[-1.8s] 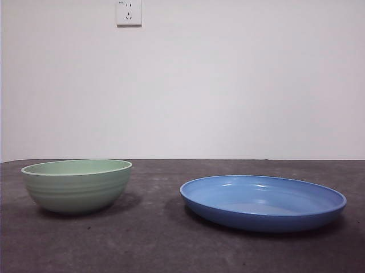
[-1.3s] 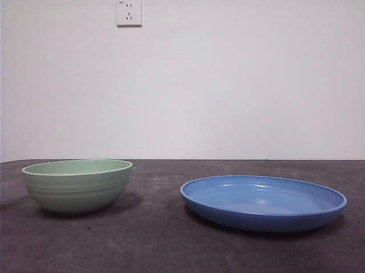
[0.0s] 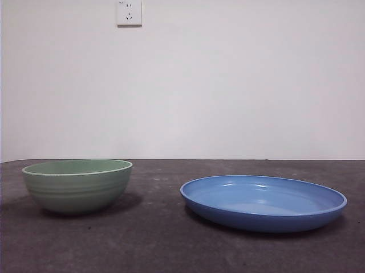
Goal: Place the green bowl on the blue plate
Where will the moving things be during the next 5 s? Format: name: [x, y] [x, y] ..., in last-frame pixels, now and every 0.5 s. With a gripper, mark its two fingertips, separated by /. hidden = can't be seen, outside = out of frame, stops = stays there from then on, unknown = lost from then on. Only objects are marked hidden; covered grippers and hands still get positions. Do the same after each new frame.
green bowl: [77, 187] [77, 187] [77, 187] [77, 187] [77, 187] [80, 178] [117, 129] [239, 146] [255, 167] [258, 185] [258, 185]
left gripper: outside [33, 25]/[36, 22] [23, 39]/[29, 34] [5, 117]/[62, 88] [12, 173]/[63, 156] [29, 179]/[51, 173] [73, 126]/[78, 124] [192, 140]/[198, 139] [206, 161]/[218, 158] [202, 167]/[225, 161] [163, 71]/[210, 46]

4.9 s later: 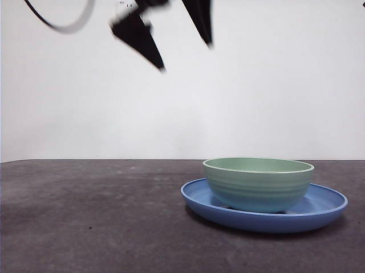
green bowl: [258, 185] [258, 185] [258, 185] [258, 185] [258, 185] [258, 185] [233, 171] [200, 153] [155, 184] stops
blue plate: [263, 204] [263, 204] [263, 204] [263, 204] [263, 204] [263, 204] [237, 189] [203, 170] [156, 203] stops
right gripper: outside outside outside [327, 53]/[364, 71] [320, 137]/[356, 154] [313, 187]/[342, 199] [288, 182]/[306, 188] [257, 165]/[263, 166] [219, 197]/[226, 197] [217, 183]/[235, 190] outside

